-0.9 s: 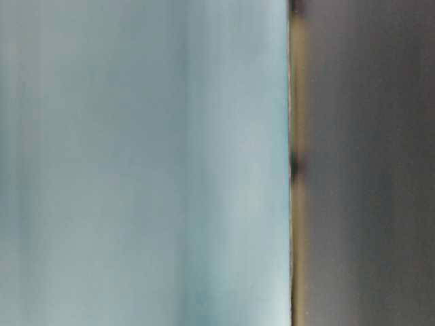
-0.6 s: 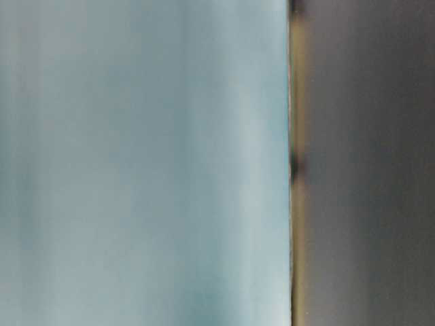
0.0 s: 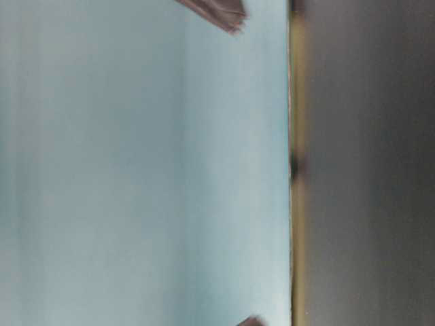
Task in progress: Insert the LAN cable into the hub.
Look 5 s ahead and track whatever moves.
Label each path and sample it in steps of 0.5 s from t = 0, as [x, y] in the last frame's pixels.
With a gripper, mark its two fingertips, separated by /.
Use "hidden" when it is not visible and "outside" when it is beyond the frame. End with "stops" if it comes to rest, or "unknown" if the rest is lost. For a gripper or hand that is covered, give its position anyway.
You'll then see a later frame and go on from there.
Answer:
grey USB hub: hidden hidden hidden hidden [425, 265] [390, 269] [367, 274] [368, 275] [361, 270] [347, 257] [351, 258]
blue LAN cable: hidden hidden hidden hidden hidden hidden hidden hidden [418, 71] [396, 88] [393, 91]
left gripper: [254, 317]/[264, 325] [345, 301]/[356, 312] [420, 277]/[423, 288] [434, 265]/[434, 279] [423, 273]/[434, 284] [377, 284]/[400, 290] [352, 289]/[378, 296] [353, 290]/[379, 297] [344, 284]/[372, 291] [332, 266]/[359, 273] [336, 265]/[363, 273]
right gripper: [236, 32]/[245, 18] [252, 51]/[265, 28] [258, 53]/[266, 32] [259, 52]/[265, 34] [302, 56]/[321, 37] [383, 74]/[400, 51] [434, 98]/[434, 81] [434, 105]/[434, 102] [418, 103]/[429, 96] [389, 133]/[399, 128] [383, 139]/[393, 135]

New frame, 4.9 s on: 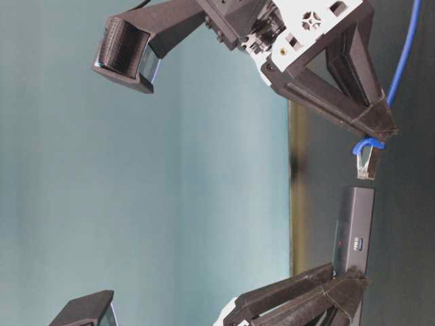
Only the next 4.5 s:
grey USB hub: [351, 259] [349, 255] [359, 253] [369, 250] [376, 248] [381, 246] [385, 245] [384, 244] [377, 242] [391, 263]
blue LAN cable: [393, 90] [391, 93] [400, 94] [409, 95] [416, 99] [421, 109] [425, 118] [425, 120] [415, 91] [421, 152]
left gripper: [336, 266]/[364, 274] [334, 262]/[361, 270] [343, 257]/[371, 265] [352, 252]/[380, 260] [360, 247]/[388, 255] [364, 243]/[394, 251] [369, 238]/[399, 247] [368, 236]/[398, 245] [360, 234]/[392, 240] [376, 261]/[406, 272]
right gripper: [383, 139]/[394, 134] [381, 143]/[391, 139] [390, 143]/[400, 139] [399, 144]/[410, 139] [406, 145]/[418, 140] [412, 147]/[424, 143] [419, 149]/[431, 145] [419, 149]/[432, 145] [396, 153]/[429, 151] [405, 91]/[434, 78]

